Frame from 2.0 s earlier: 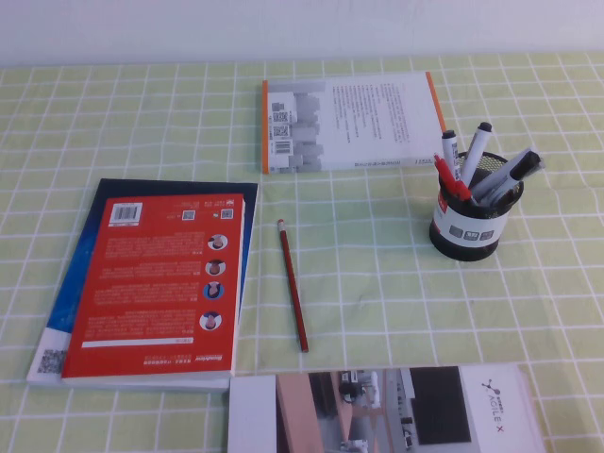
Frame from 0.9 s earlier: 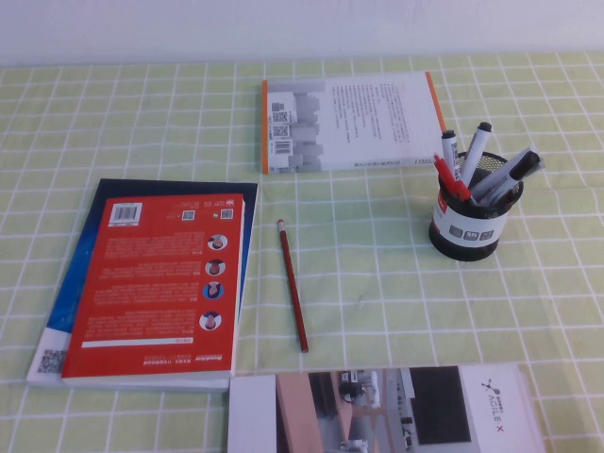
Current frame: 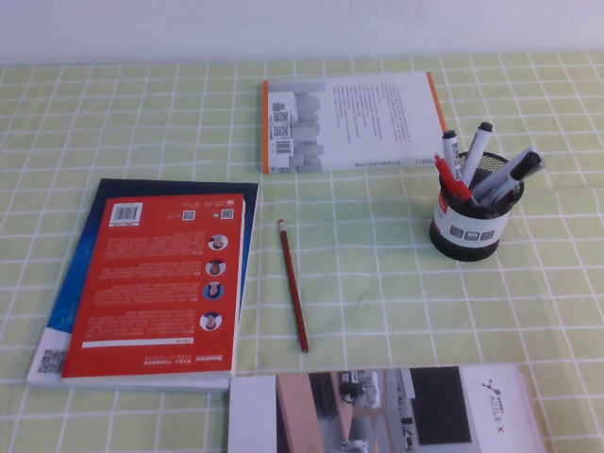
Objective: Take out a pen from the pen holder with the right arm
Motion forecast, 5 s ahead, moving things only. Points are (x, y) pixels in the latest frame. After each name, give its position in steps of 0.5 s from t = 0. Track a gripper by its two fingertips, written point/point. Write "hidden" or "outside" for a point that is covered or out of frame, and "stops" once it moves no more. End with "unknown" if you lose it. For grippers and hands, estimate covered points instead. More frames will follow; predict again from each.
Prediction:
black mesh pen holder: (474, 208) (474, 208) (474, 208) (474, 208) (474, 208) (474, 208) (474, 208) (474, 208) (481, 207) (482, 212) (483, 216)
black robot gripper: outside outside outside outside (461, 200)/(497, 174) (451, 195)/(488, 168) (442, 191)/(478, 167) (440, 190)/(472, 170) (449, 184)/(475, 174) (453, 172)/(480, 165) (449, 178)/(481, 169)

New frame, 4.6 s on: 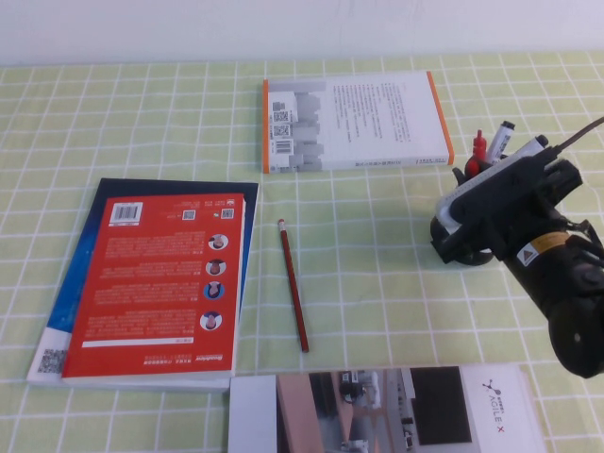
black mesh pen holder: (482, 213) (483, 217) (483, 220) (486, 221) stops
black robot gripper: (454, 169)/(481, 162) (448, 181)/(480, 171) (442, 193)/(479, 179) (444, 193)/(479, 177) (446, 193)/(479, 175) (448, 191)/(479, 172) (450, 184)/(479, 168) (452, 177)/(479, 164) (461, 170)/(478, 158) (475, 143)/(487, 133) (498, 87)/(514, 80)

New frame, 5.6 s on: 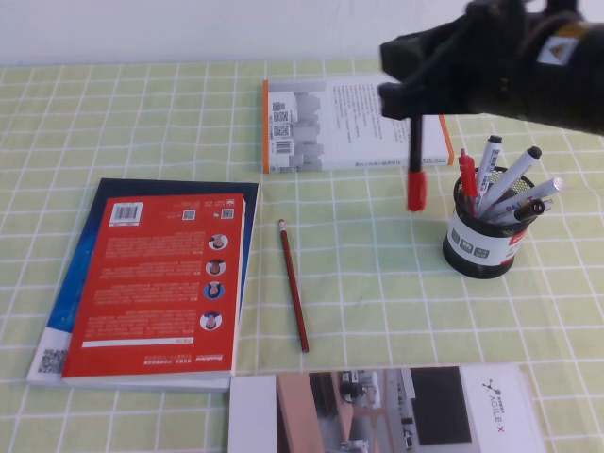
black pen with red cap: (416, 156) (383, 212) (349, 269) (339, 279) stops
black robot gripper: (406, 102)/(421, 98) (368, 162)/(383, 158) (331, 221)/(345, 217) (313, 231)/(331, 226) (322, 215)/(342, 210) (426, 217)/(443, 208) outside outside outside outside outside

